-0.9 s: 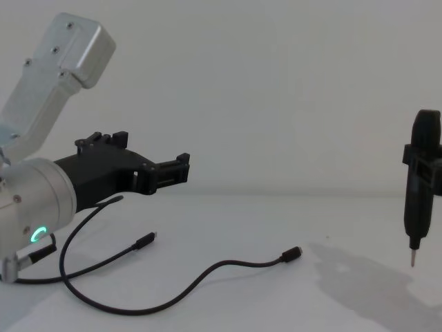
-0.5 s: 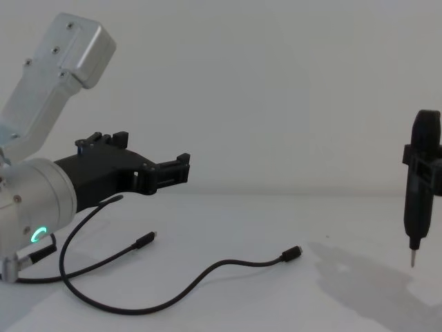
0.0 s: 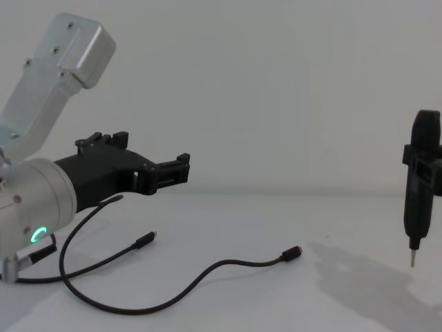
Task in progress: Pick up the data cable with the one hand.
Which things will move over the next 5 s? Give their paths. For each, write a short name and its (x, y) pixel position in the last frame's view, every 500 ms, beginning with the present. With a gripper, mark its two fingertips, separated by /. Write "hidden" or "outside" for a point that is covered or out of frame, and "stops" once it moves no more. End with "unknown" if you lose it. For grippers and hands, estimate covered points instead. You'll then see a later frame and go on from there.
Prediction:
black voltage tester pen: (421, 181) (421, 181) (420, 180) (414, 175) (388, 155) (362, 136) (352, 133) (340, 136) (330, 140) (320, 151) (308, 170)
left gripper: (185, 167)/(123, 141) (189, 164)/(127, 138) (211, 152)/(152, 129) (238, 163)/(184, 141) (249, 197)/(197, 173) (260, 232)/(211, 206) (258, 241)/(212, 211) (261, 266)/(216, 234) (253, 282)/(216, 254) (242, 289)/(218, 270) (232, 285)/(222, 276)
right gripper: (409, 155)/(433, 153) (409, 155)/(433, 153) (409, 155)/(433, 153) (402, 150)/(426, 148) (377, 131)/(400, 130) (351, 112)/(374, 111) (341, 110)/(365, 109) (330, 113)/(354, 113) (320, 118)/(343, 117) (310, 130)/(332, 129) (298, 150)/(319, 148)

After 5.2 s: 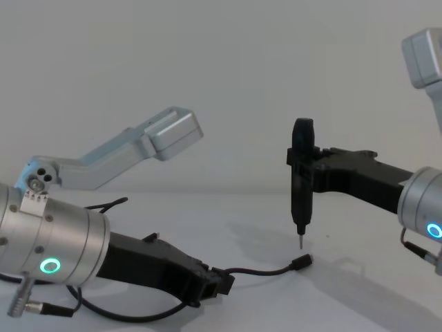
black voltage tester pen: (303, 177) (304, 177) (311, 180) (317, 183) (324, 185) (318, 186) (312, 176) (312, 175) (312, 177) (313, 181) (314, 184)
right gripper: (291, 157)/(312, 155) (293, 157)/(314, 155) (299, 160)/(320, 157) (306, 163)/(326, 160) (312, 165)/(333, 163) (307, 166)/(328, 163) (301, 155)/(323, 153) (301, 154)/(323, 151) (301, 156)/(322, 154) (301, 160)/(323, 158) (303, 164)/(324, 161)

